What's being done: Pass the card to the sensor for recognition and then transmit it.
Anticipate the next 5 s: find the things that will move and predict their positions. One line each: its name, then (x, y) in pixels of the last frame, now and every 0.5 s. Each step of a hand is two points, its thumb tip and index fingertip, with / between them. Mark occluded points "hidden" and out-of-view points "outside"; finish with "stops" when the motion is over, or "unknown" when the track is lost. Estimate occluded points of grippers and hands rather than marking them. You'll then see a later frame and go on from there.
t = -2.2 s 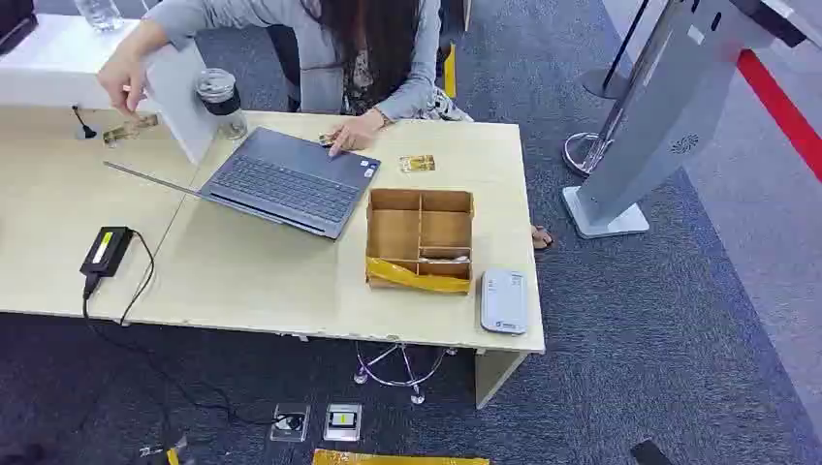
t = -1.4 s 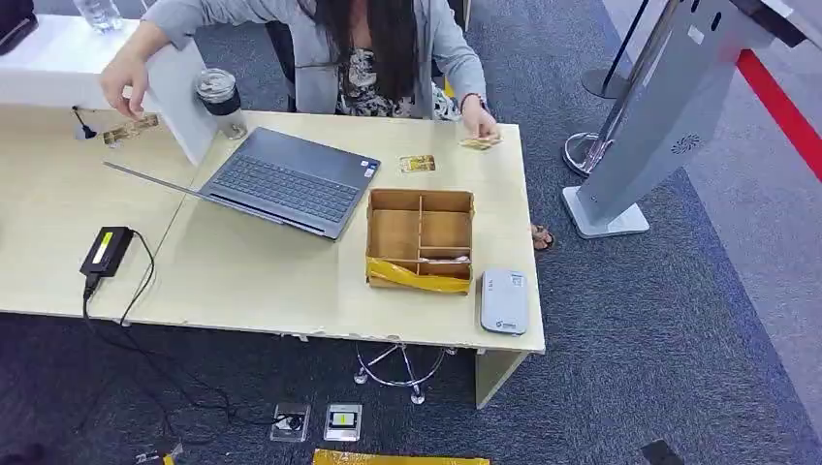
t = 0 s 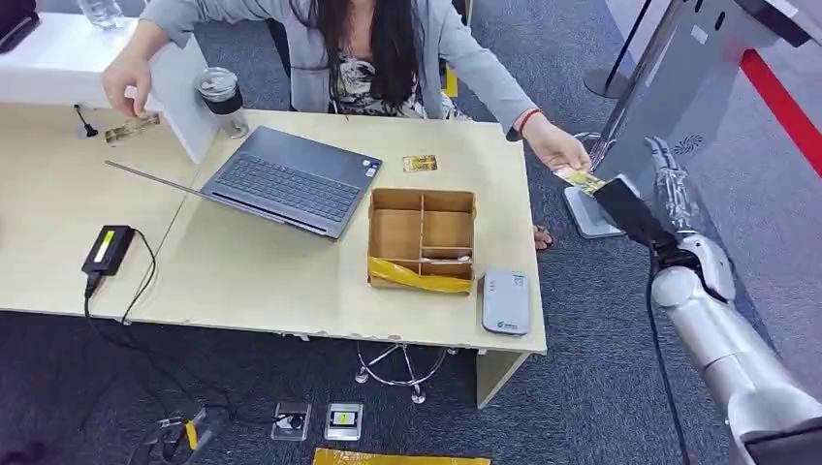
gold printed card: (579, 179) (534, 200) (521, 205) (524, 213) (524, 226) (520, 244) hidden hidden hidden (510, 285) (517, 289)
robot hand: (614, 206)/(647, 140) (547, 212)/(565, 144) (527, 213)/(530, 173) (520, 222)/(512, 201) (514, 235)/(503, 218) (513, 263)/(505, 248) (514, 285)/(506, 267) (515, 287)/(506, 270) (516, 289)/(505, 273) (518, 292)/(505, 276) (526, 295)/(516, 279)
human hand on the right: (564, 171)/(581, 172) (528, 193)/(541, 196) (510, 198)/(526, 200) (499, 185)/(514, 192) (480, 164)/(492, 179) (461, 177)/(470, 183) (453, 185)/(464, 191) stops

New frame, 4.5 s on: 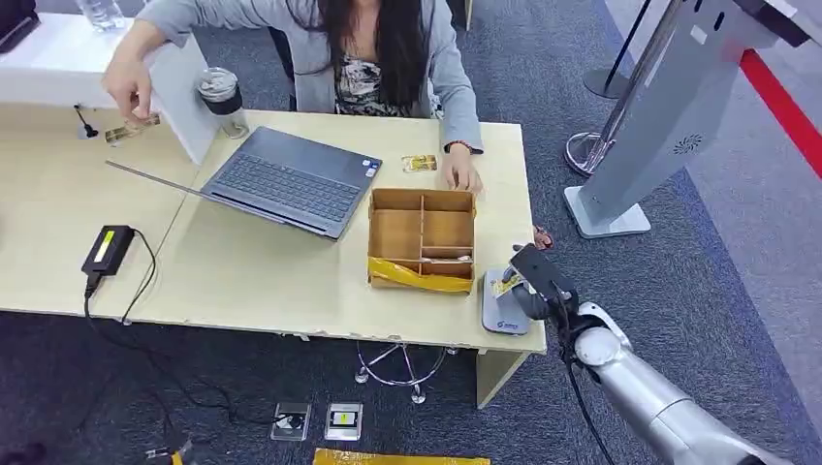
gold printed card: (510, 285) (517, 289) (524, 294) (532, 298) (525, 299) (510, 279) (483, 228) (458, 185) (442, 173) (430, 171) (433, 173)
robot hand: (518, 292)/(505, 276) (526, 295)/(516, 279) (534, 298)/(527, 282) (542, 302)/(538, 285) (535, 303)/(530, 285) (519, 282)/(514, 263) (490, 230)/(487, 207) (464, 187)/(461, 163) (457, 182)/(453, 158) (520, 183)/(531, 137) (728, 225)/(758, 179)
human hand on the right: (451, 184)/(461, 190) (451, 184)/(461, 190) (451, 184)/(461, 190) (451, 184)/(461, 190) (451, 184)/(461, 190) (447, 180)/(459, 187) (437, 172)/(454, 179) (428, 164)/(447, 173) (426, 158)/(436, 168) (425, 152)/(430, 161) (416, 148)/(425, 159)

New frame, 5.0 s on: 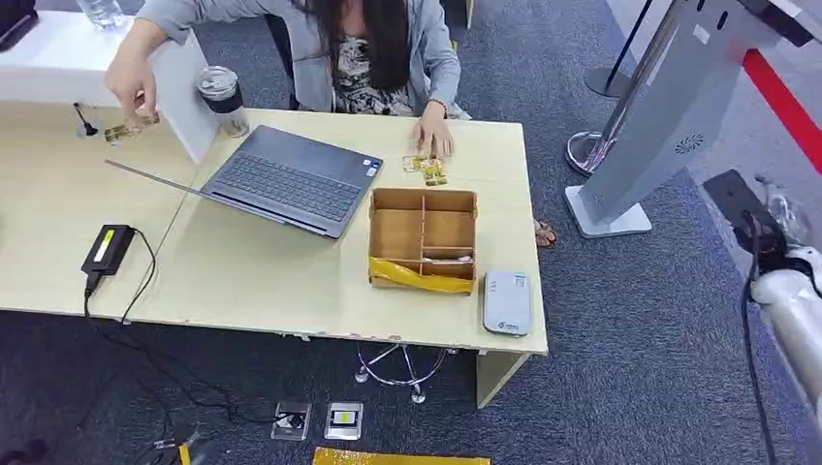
robot hand: (728, 225)/(758, 179) outside outside outside outside outside outside outside (508, 290)/(518, 207) (481, 281)/(495, 205) (449, 277)/(469, 205)
human hand on the right: (416, 148)/(425, 159) outside outside outside outside outside outside outside (358, 13)/(351, 4) (358, 17)/(350, 10) (357, 17)/(347, 14)

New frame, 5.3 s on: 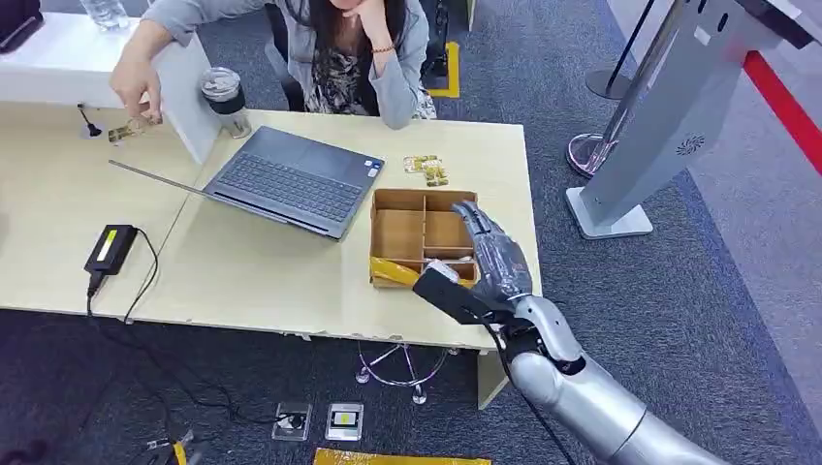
robot hand: (433, 281)/(453, 207) (423, 286)/(447, 211) (417, 286)/(439, 214) (411, 285)/(432, 216) (410, 282)/(428, 217) (418, 278)/(437, 215) (428, 277)/(445, 214) (432, 275)/(449, 212) (440, 271)/(449, 224) (452, 261)/(451, 244) (448, 257)/(447, 239)

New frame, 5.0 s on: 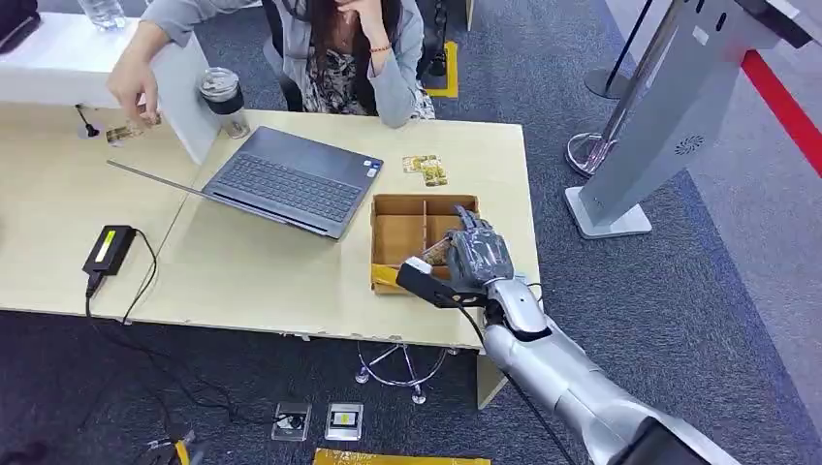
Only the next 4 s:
gold printed card: (439, 250) (437, 239) (432, 218) (428, 199) (421, 189) (415, 178) (412, 171) (412, 167) (412, 164)
robot hand: (448, 257)/(447, 239) (443, 249)/(442, 231) (432, 226)/(428, 208) (421, 207)/(416, 186) (413, 199)/(410, 163) (405, 192)/(404, 140) (489, 226)/(499, 180) (634, 287)/(661, 261) (750, 337)/(791, 326)
human hand on the right: (351, 12)/(338, 6) (317, 12)/(312, 35) (359, 72)/(362, 96) (393, 121)/(402, 146) (395, 130)/(400, 153) (396, 139)/(399, 159) (399, 143)/(403, 161) (402, 144)/(412, 159) (405, 145)/(419, 158)

